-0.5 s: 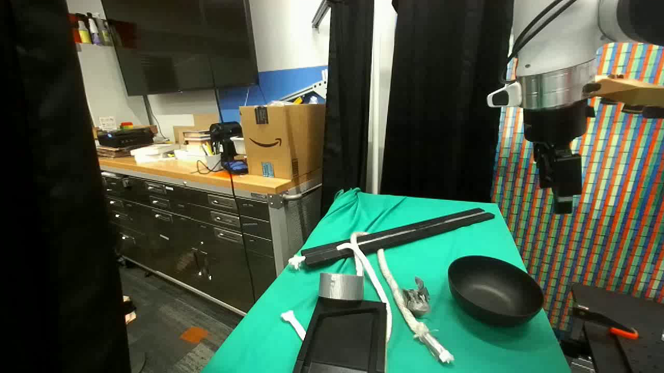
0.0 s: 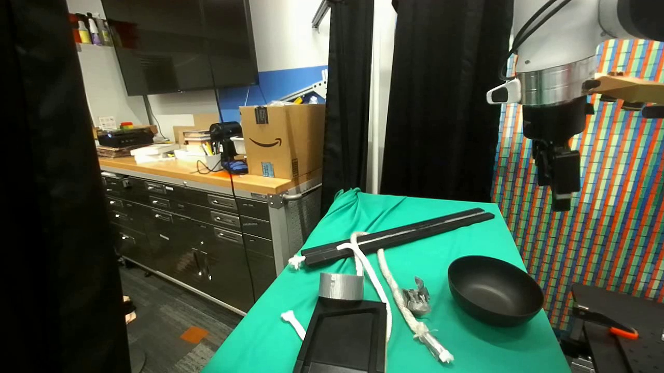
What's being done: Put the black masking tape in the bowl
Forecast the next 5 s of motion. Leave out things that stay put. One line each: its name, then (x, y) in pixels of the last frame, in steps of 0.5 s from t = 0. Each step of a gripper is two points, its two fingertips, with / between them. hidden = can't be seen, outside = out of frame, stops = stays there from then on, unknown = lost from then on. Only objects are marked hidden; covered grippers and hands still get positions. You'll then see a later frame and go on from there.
gripper: (544, 184)/(559, 208) (545, 185)/(560, 209) (542, 185)/(556, 209) (507, 176)/(517, 194) (448, 183)/(451, 196) (400, 205)/(393, 217) (374, 225)/(363, 238) (361, 243)/(353, 257) (350, 259)/(348, 274) (336, 270)/(335, 286) (333, 282)/(332, 299)

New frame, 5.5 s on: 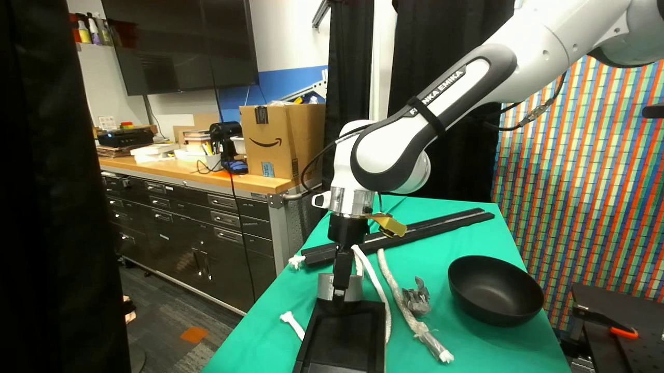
grey-black tape roll: (340, 289) (340, 289) (341, 290) (341, 279) (354, 245) (406, 229) (445, 227) (472, 227) (486, 235) (491, 256) (494, 284)
gripper: (339, 290)/(338, 308) (342, 301)/(342, 313) (340, 305)/(340, 308) (339, 301)/(339, 304) (347, 258)/(347, 260) (405, 241)/(405, 244) (456, 240)/(457, 243) (476, 240)/(477, 243) (488, 253)/(488, 256) (492, 262)/(493, 265) (496, 263)/(498, 272)

